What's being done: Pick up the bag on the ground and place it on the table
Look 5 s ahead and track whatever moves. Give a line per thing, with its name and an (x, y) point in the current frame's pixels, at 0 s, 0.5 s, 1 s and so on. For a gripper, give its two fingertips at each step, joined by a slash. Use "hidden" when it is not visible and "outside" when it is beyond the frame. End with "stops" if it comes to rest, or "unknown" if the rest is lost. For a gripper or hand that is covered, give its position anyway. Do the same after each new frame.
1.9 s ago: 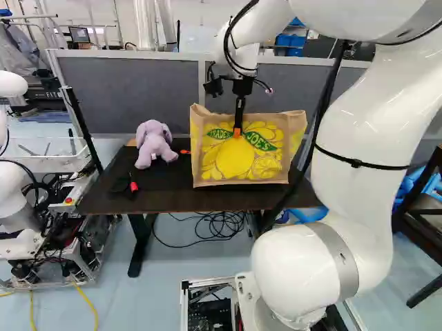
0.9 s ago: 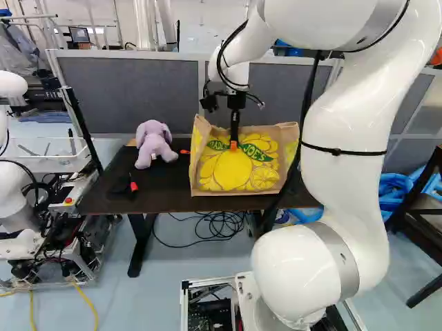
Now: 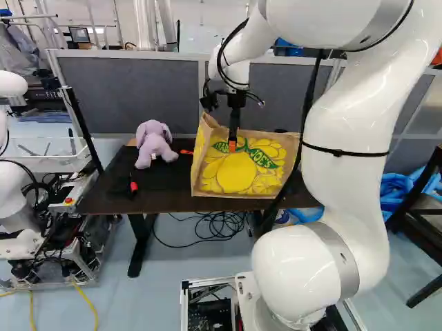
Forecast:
yellow lemon-print tote bag: (245, 161) (245, 161) (245, 161) (245, 161) (245, 161) (245, 159) (247, 155) (249, 149) (251, 144) (251, 138) (251, 132)
robot's right gripper: (231, 152)/(235, 139) (234, 145)/(238, 132) (239, 136)/(243, 124) (241, 128)/(245, 117) stops

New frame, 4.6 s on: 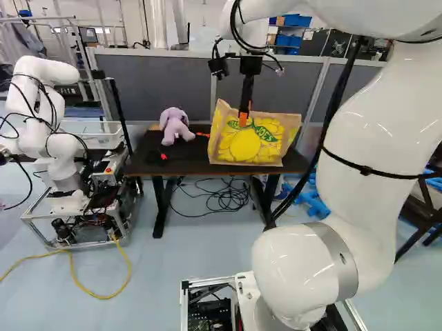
yellow lemon-print tote bag: (251, 137) (250, 131) (249, 126) stops
robot's right gripper: (241, 126)/(246, 114) (241, 126)/(246, 114) (241, 126)/(246, 114) (241, 126)/(246, 114) (241, 126)/(246, 114) (241, 127)/(245, 115) (238, 131)/(245, 117) (235, 135)/(245, 120) (231, 141)/(246, 124) (228, 145)/(247, 129) (226, 147)/(249, 134)

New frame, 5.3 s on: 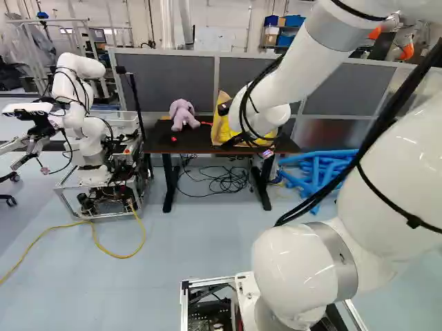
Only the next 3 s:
robot's right gripper: (226, 148)/(251, 136) (226, 148)/(253, 141) (227, 148)/(256, 144) (228, 148)/(258, 146) stops

